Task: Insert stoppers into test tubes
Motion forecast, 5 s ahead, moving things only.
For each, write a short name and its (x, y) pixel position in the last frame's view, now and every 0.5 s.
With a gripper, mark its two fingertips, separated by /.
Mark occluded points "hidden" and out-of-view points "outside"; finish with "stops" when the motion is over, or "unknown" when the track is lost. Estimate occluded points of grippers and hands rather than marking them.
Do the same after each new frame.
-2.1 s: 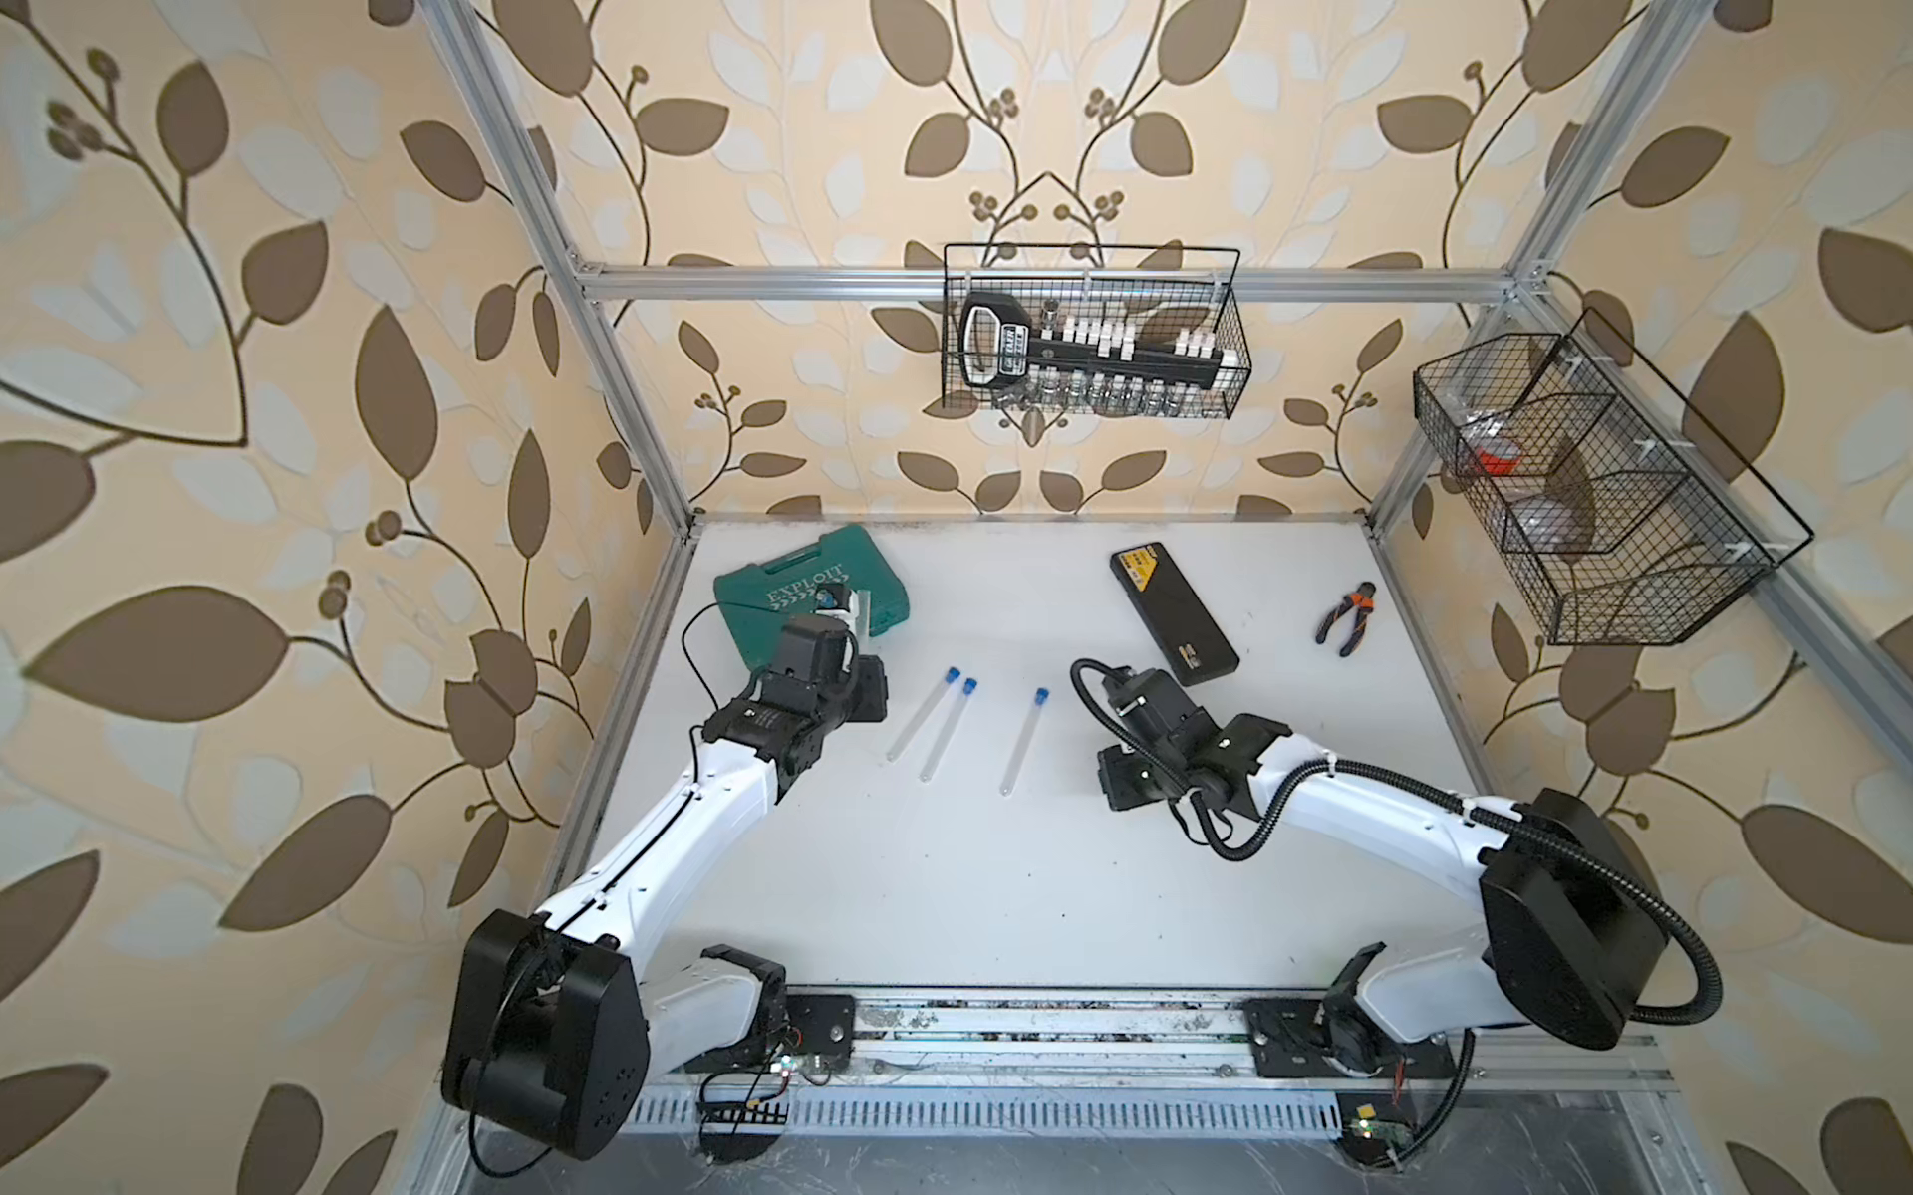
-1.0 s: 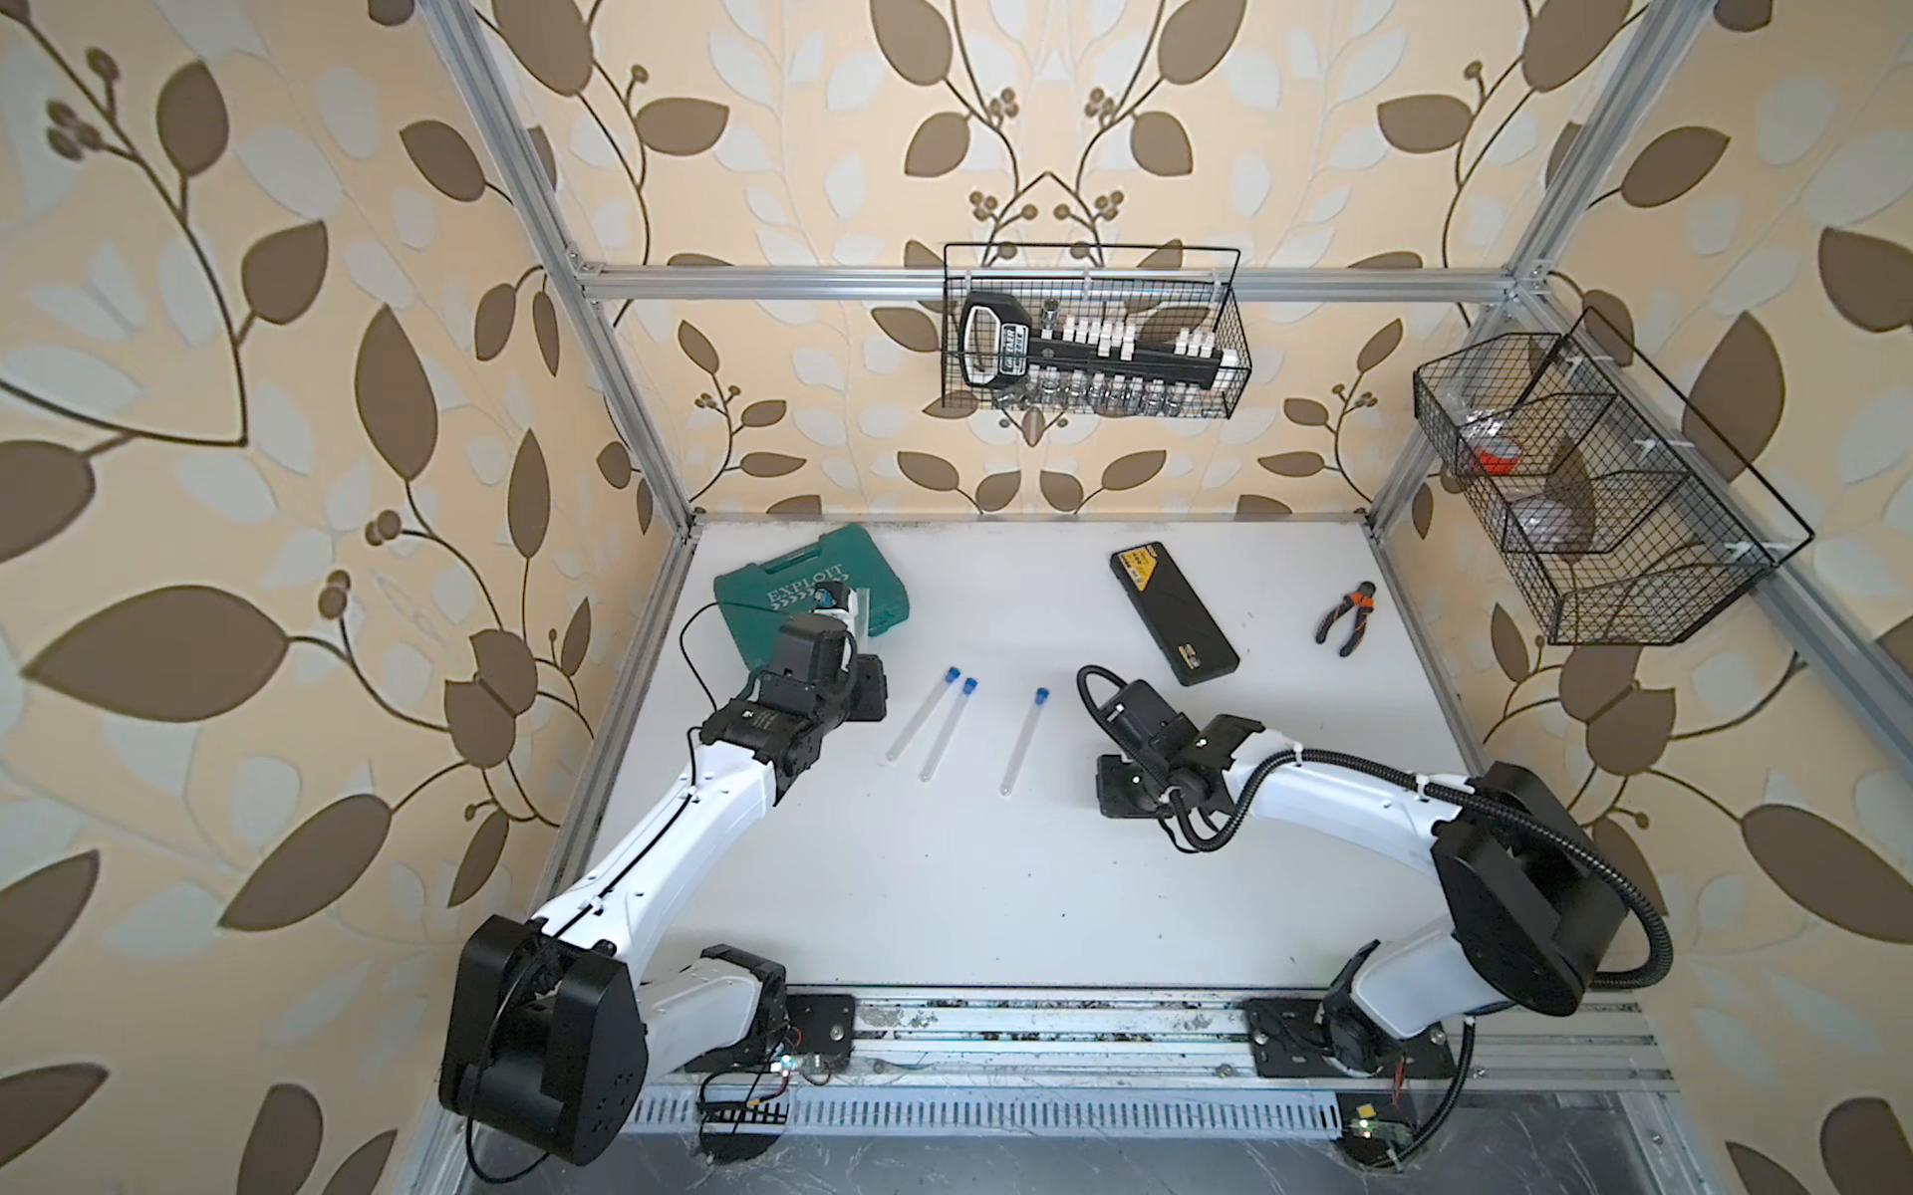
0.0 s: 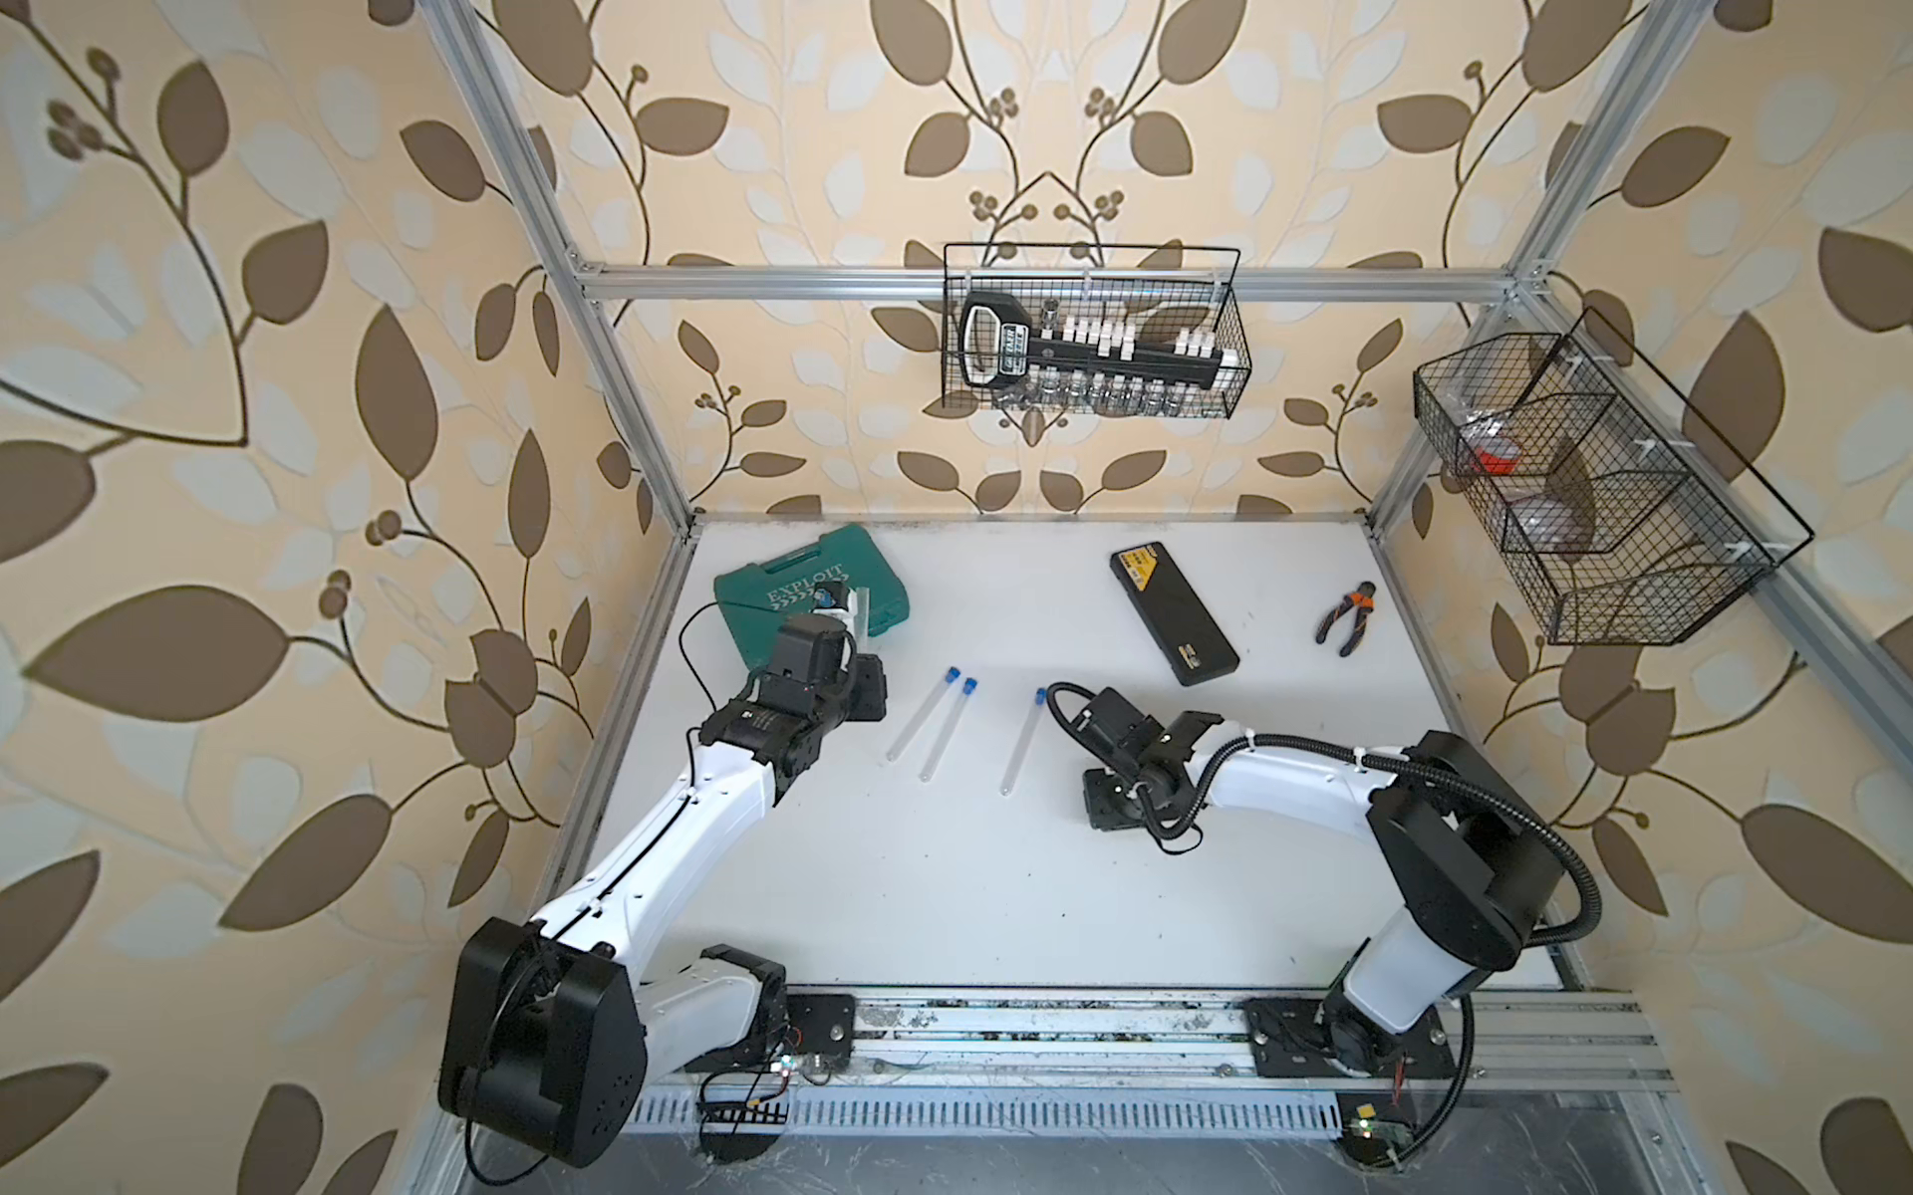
robot's right gripper: (1101, 813)/(1119, 811) (1096, 793)/(1120, 790) (1126, 790)/(1148, 789) (1121, 806)/(1141, 804) (1064, 791)/(1094, 784) (1065, 823)/(1086, 812) (1077, 822)/(1090, 815) (1119, 792)/(1125, 787) (1060, 803)/(1082, 781) (1131, 753)/(1151, 731) (1167, 785)/(1162, 749)

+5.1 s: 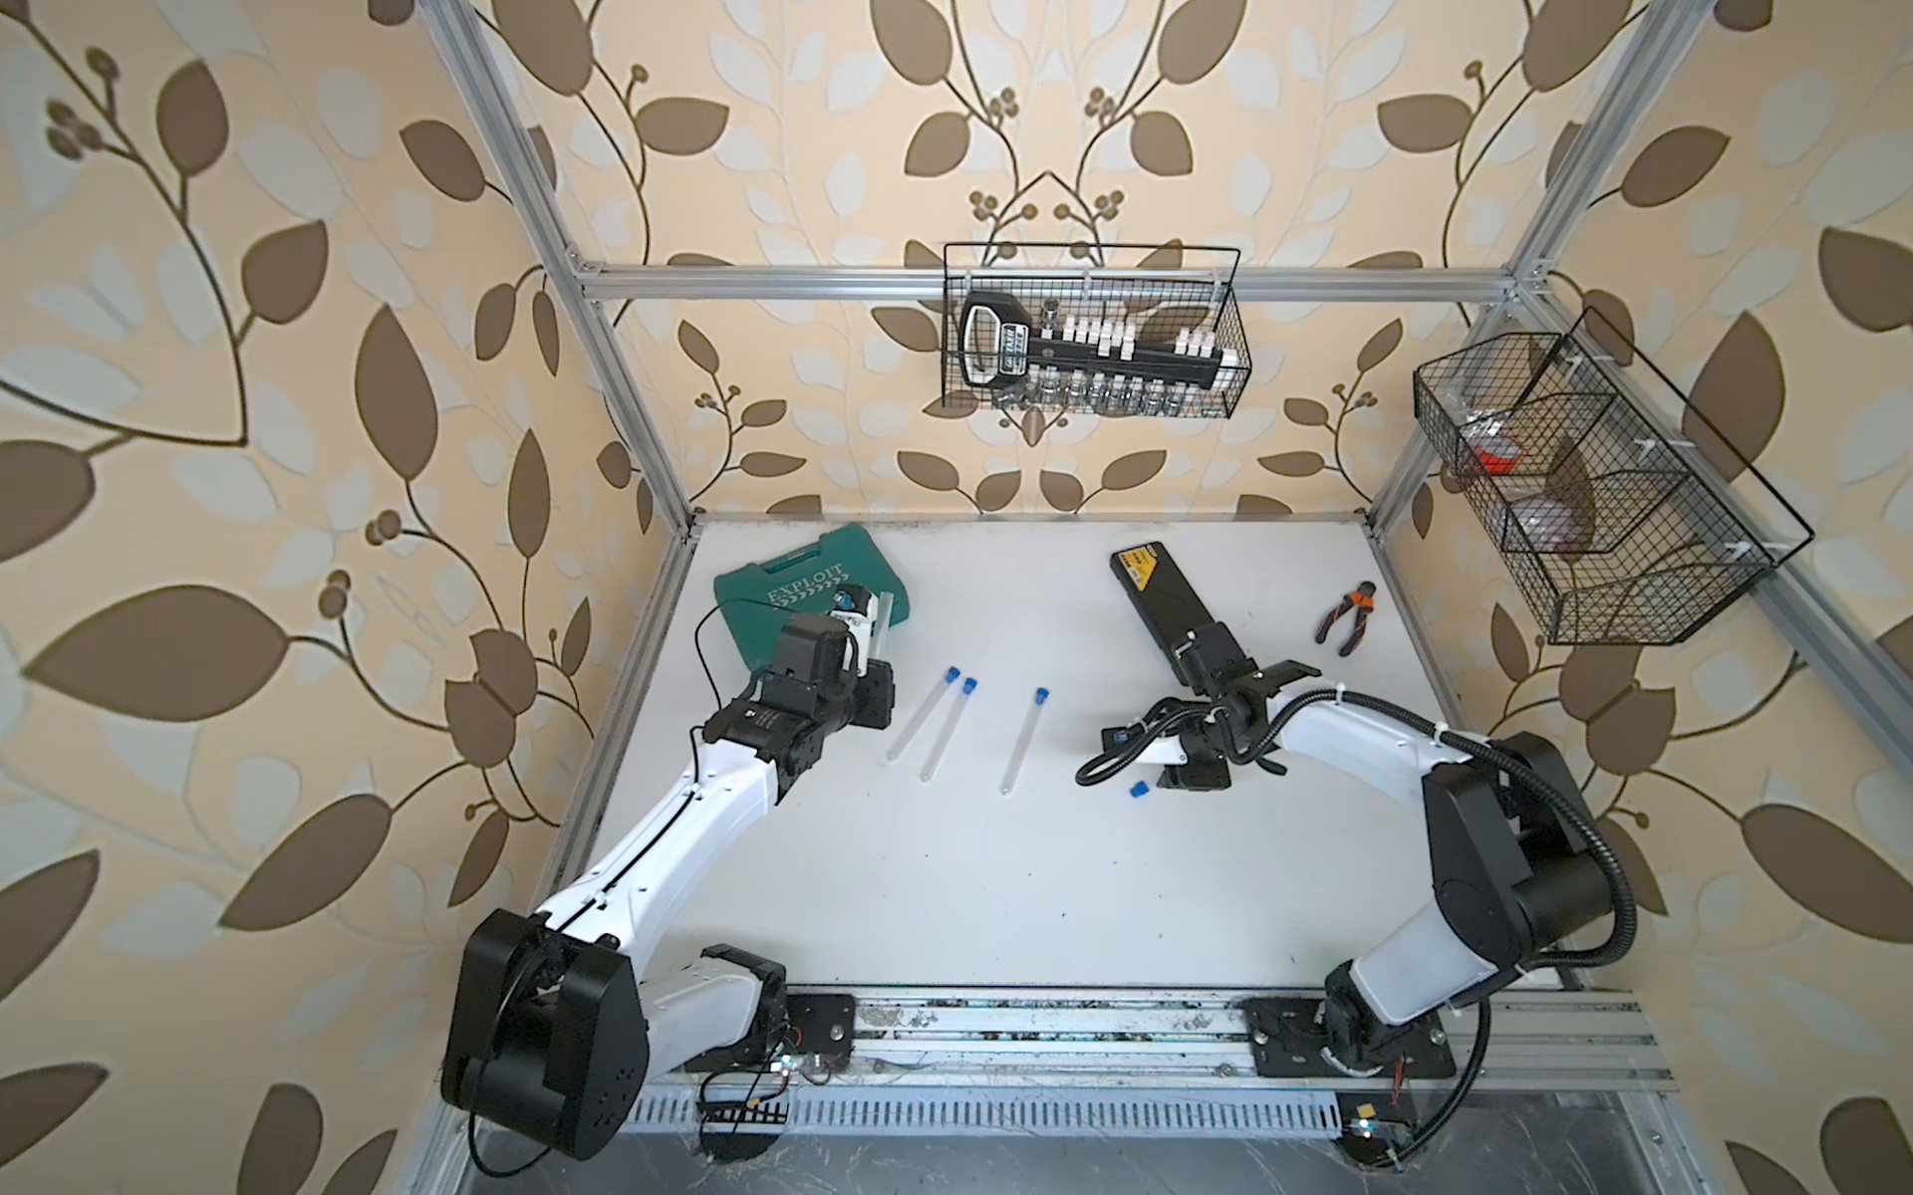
clear test tube: (879, 639) (883, 641) (885, 642) (885, 642) (887, 646) (952, 725) (1014, 773) (1042, 780) (1049, 781) stops
robot's left gripper: (878, 672)/(885, 674) (885, 675)/(891, 676) (885, 675)/(891, 676) (884, 677)/(891, 678) (884, 677)/(891, 678) (946, 728)/(951, 734) (1001, 791)/(1002, 799) (1026, 770)/(1025, 778) (1039, 778)/(1038, 785) stops
robot's right gripper: (1160, 785)/(1154, 750) (1147, 798)/(1141, 775) (1144, 796)/(1140, 784) (1141, 792)/(1138, 784) (1132, 788)/(1131, 780) (1140, 780)/(1139, 771) (1145, 808)/(1145, 797) stops

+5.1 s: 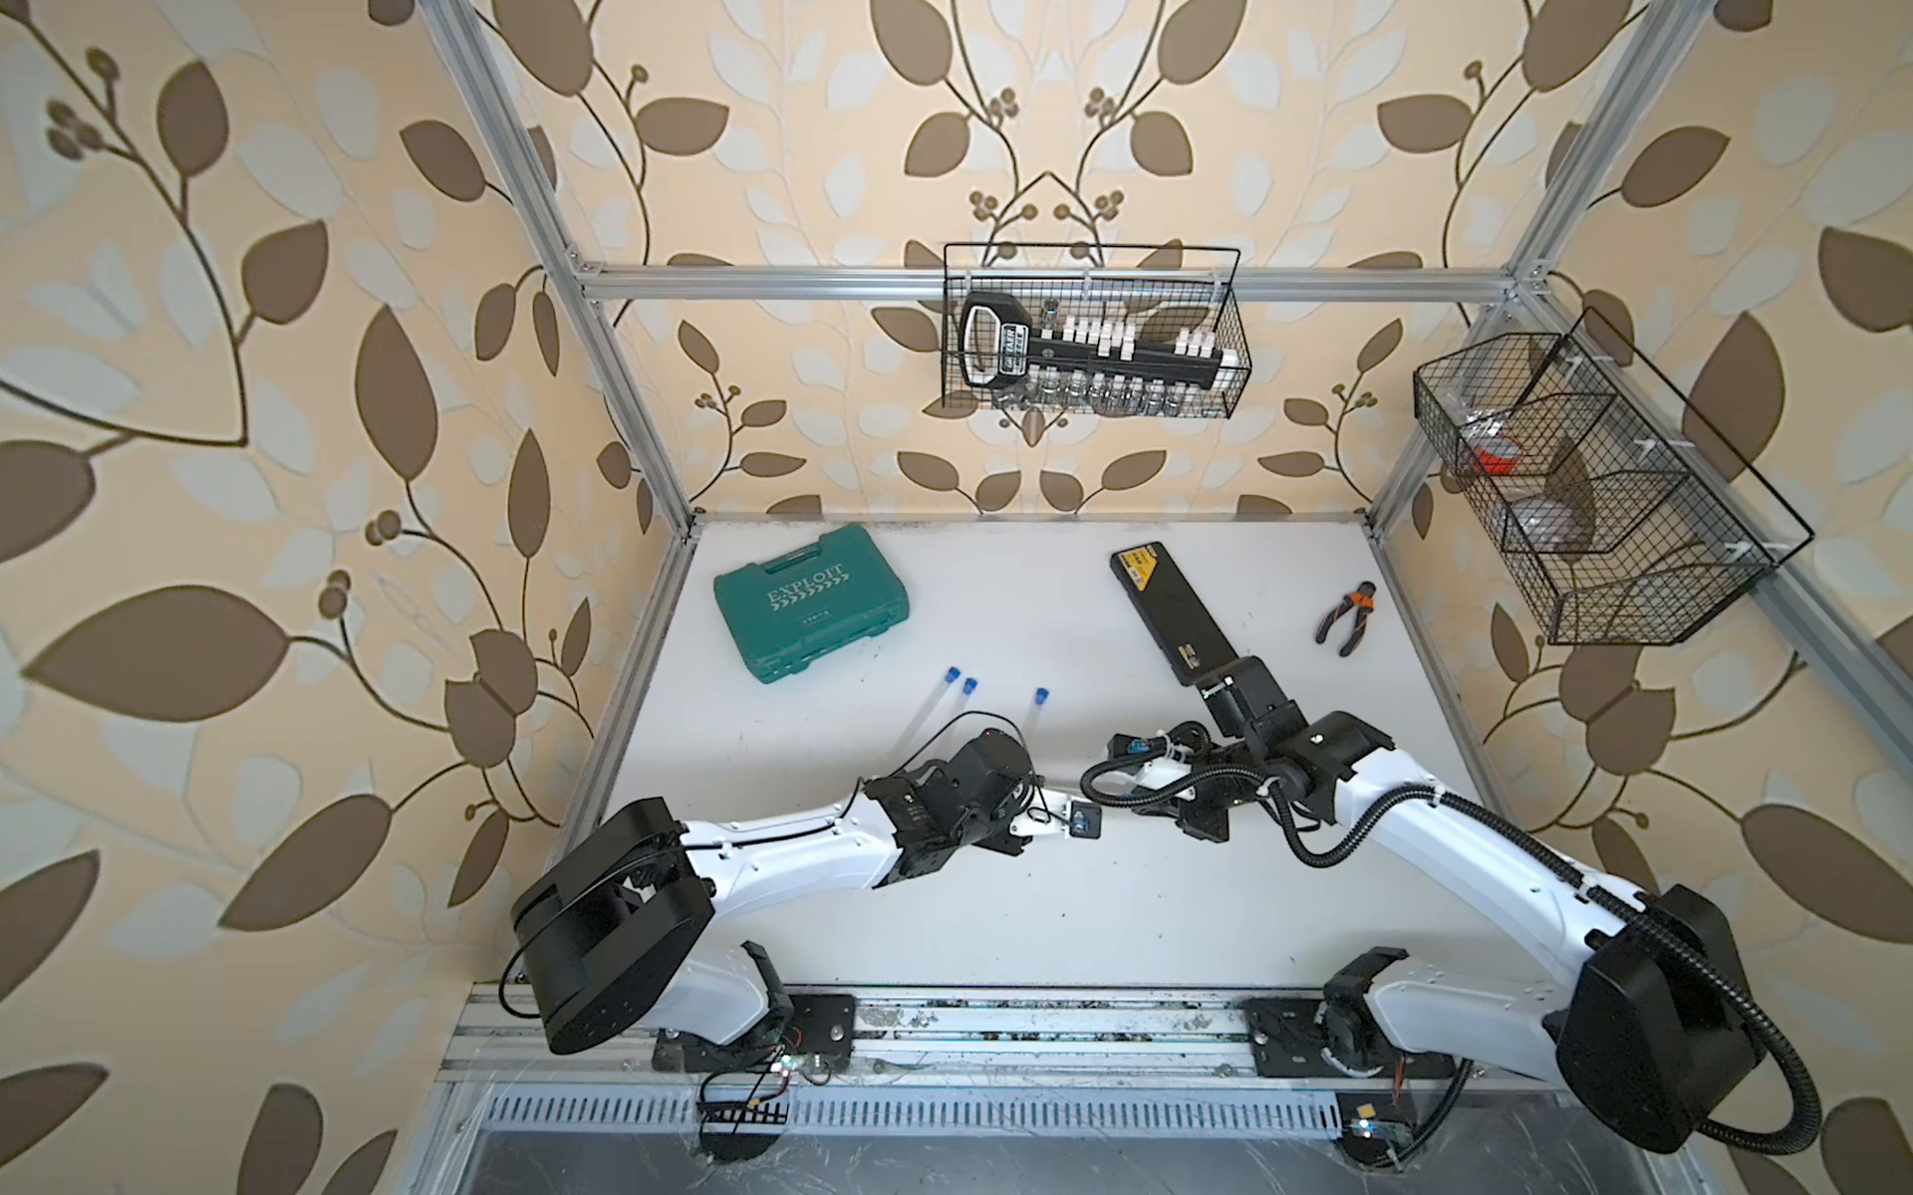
clear test tube: (1058, 786) (1061, 791) (1064, 795) (1070, 797) (1070, 794) (1069, 790) (1058, 782) (1046, 780) (1059, 810) (1042, 793) (1010, 750)
small blue stopper: hidden hidden (1134, 813) (1133, 810) (1128, 808) (1122, 805) (1111, 796) (1099, 792) (1115, 819) (1088, 777) (1043, 708)
robot's left gripper: (1039, 783)/(1038, 790) (1043, 785)/(1043, 792) (1044, 790)/(1043, 797) (1048, 786)/(1046, 793) (1047, 777)/(1046, 784) (1043, 770)/(1042, 776) (1035, 761)/(1034, 768) (1025, 762)/(1024, 769) (1071, 817)/(1069, 824) (1019, 766)/(1024, 772) (988, 777)/(994, 780)
robot's right gripper: (1135, 811)/(1135, 799) (1135, 811)/(1135, 799) (1133, 821)/(1133, 811) (1136, 820)/(1136, 813) (1133, 816)/(1134, 812) (1125, 812)/(1126, 809) (1114, 803)/(1115, 801) (1101, 795)/(1102, 794) (1075, 728)/(1090, 686) (1149, 690)/(1184, 664) (1165, 692)/(1204, 671)

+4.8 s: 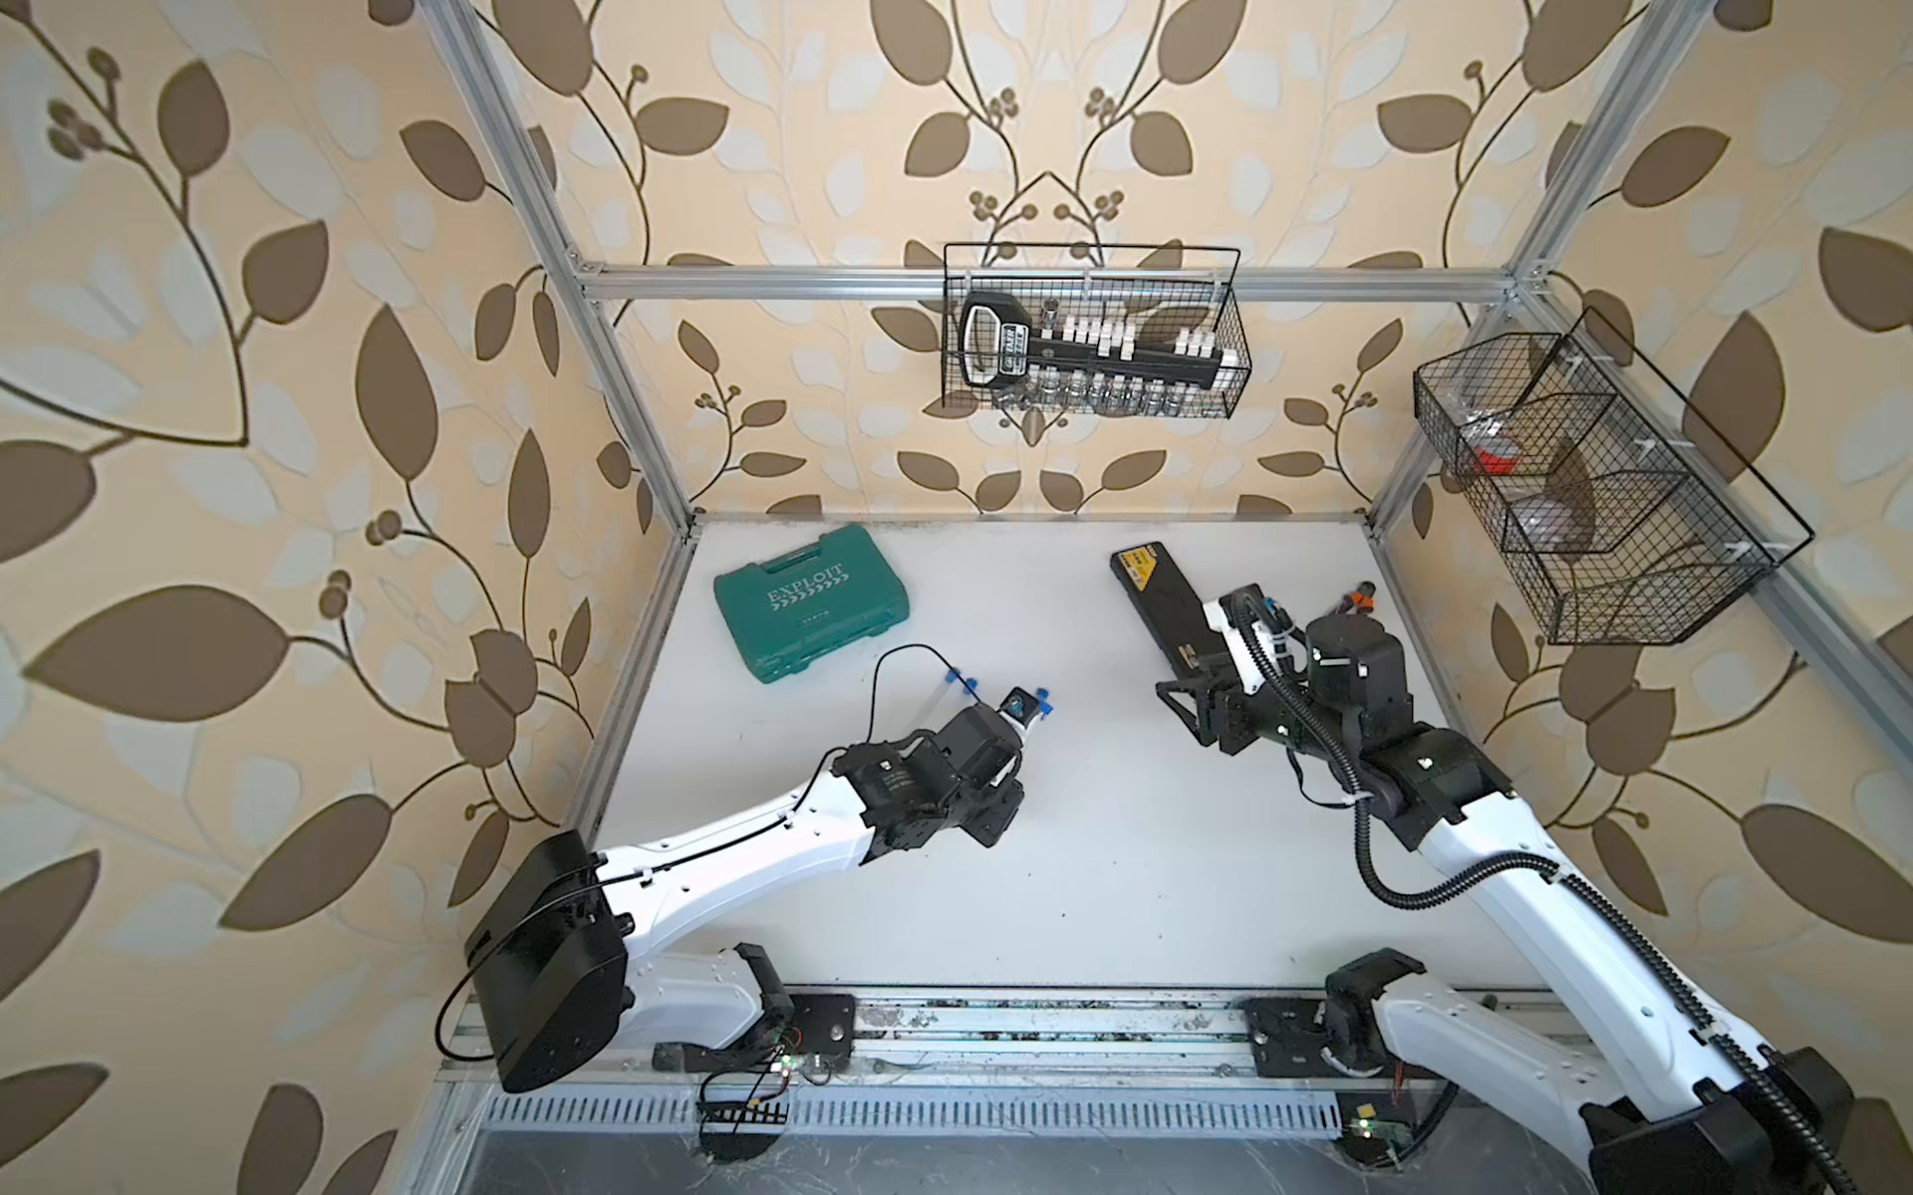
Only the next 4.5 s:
small blue stopper: (1043, 708) hidden hidden hidden hidden hidden (1005, 702) stops
robot's left gripper: (994, 780)/(1001, 784) (986, 763)/(992, 766) (973, 762)/(979, 765) (968, 762)/(977, 766) (966, 759)/(977, 765) (962, 754)/(978, 762) (920, 646)/(964, 659) (755, 701)/(816, 695) (767, 705)/(828, 700) unknown
robot's right gripper: (1159, 688)/(1197, 665) (1165, 697)/(1204, 675) (1164, 706)/(1201, 684) (1163, 712)/(1200, 691) (1164, 714)/(1200, 693) (1163, 716)/(1198, 695) (1191, 697)/(1240, 680) (1281, 698)/(1346, 709) (1248, 692)/(1321, 698) unknown

